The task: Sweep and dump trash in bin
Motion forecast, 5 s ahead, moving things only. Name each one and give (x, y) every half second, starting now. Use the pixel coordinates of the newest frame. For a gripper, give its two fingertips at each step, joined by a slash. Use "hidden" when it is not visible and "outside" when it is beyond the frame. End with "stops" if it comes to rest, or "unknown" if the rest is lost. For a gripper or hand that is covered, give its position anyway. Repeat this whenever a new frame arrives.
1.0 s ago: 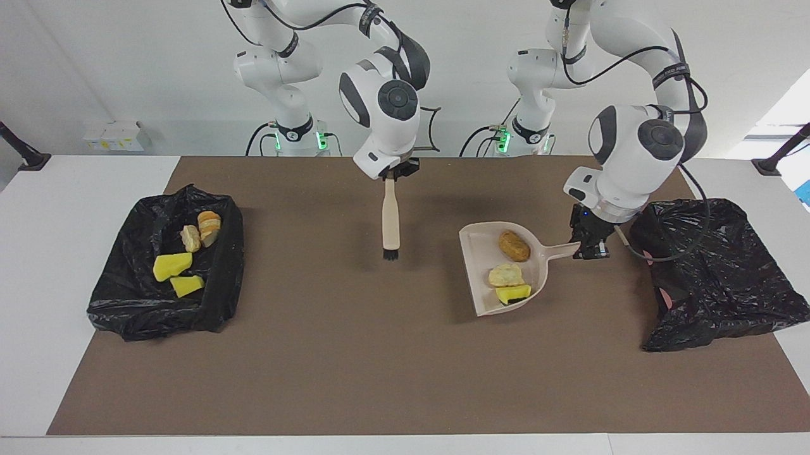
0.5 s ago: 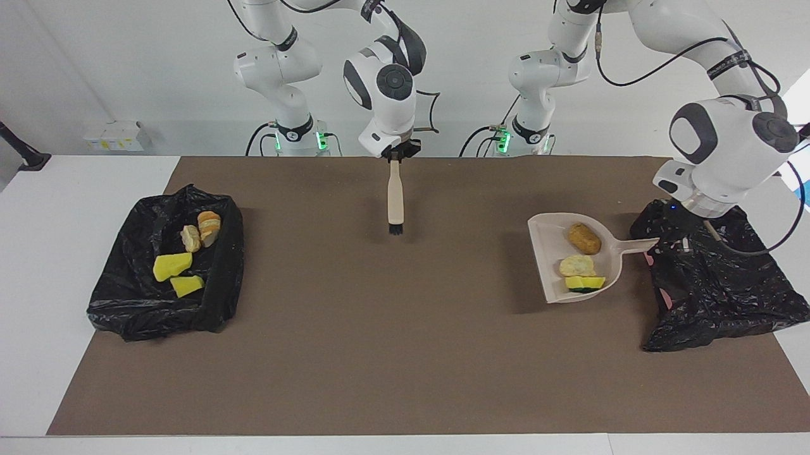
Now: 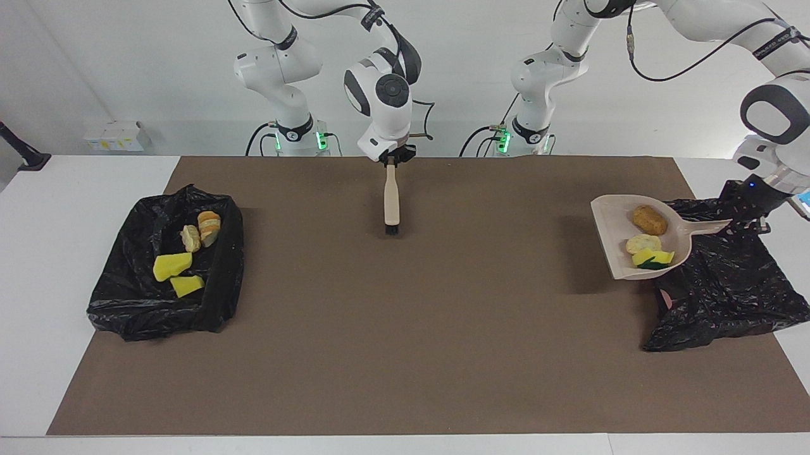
beige dustpan: (642, 235) (695, 229) (736, 236) (755, 246) (763, 243) (766, 241) (742, 237) (673, 247) (609, 256) (551, 255) (502, 259)
brown bread piece: (649, 220) (702, 211) (735, 214) (680, 248) (677, 248) (677, 248) (677, 248) hidden (677, 248) stops
pale yellow pastry: (644, 245) (696, 236) (732, 245) (705, 266) (695, 274) stops
yellow and green sponge: (653, 259) (706, 252) (751, 258) (762, 279) (765, 278) (749, 285) (716, 292) (712, 299) stops
robot's left gripper: (720, 223)/(725, 234) (779, 211)/(785, 222) outside outside outside outside outside (741, 187)/(753, 197) (664, 195)/(676, 204) (590, 190)/(602, 197) (521, 192)/(534, 196)
robot's right gripper: (387, 166)/(395, 166) (390, 168)/(398, 168) (389, 169)/(398, 168) (382, 174)/(404, 172) (351, 183)/(379, 184) (281, 187)/(320, 187) (246, 177)/(290, 180) (237, 174)/(282, 178) (224, 167)/(270, 171) (219, 160)/(265, 165) (211, 154)/(257, 161)

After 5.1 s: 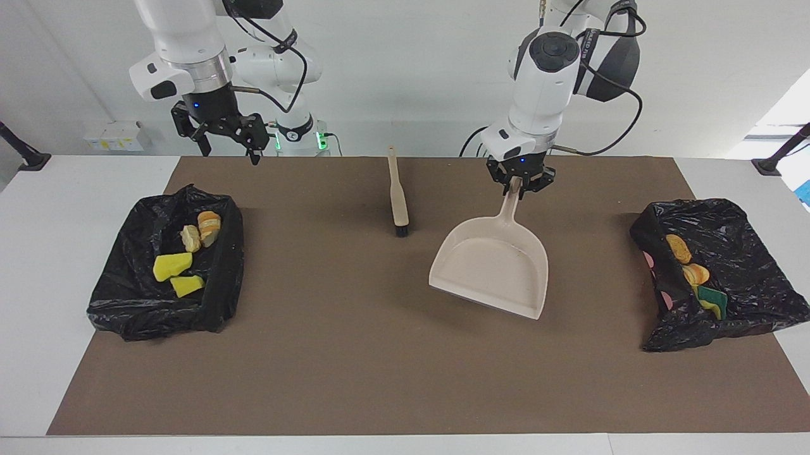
beige dustpan: (492, 260) (449, 272) (417, 291) (406, 298) (400, 302) stops
robot's left gripper: (509, 193)/(522, 197) (456, 202)/(468, 204) (413, 232)/(425, 233) (392, 241)/(404, 241) (392, 246)/(424, 245) (448, 261)/(485, 259) (533, 256)/(574, 257) (595, 235)/(638, 240) (616, 204)/(660, 209) (619, 181)/(664, 185) (617, 177)/(661, 182)

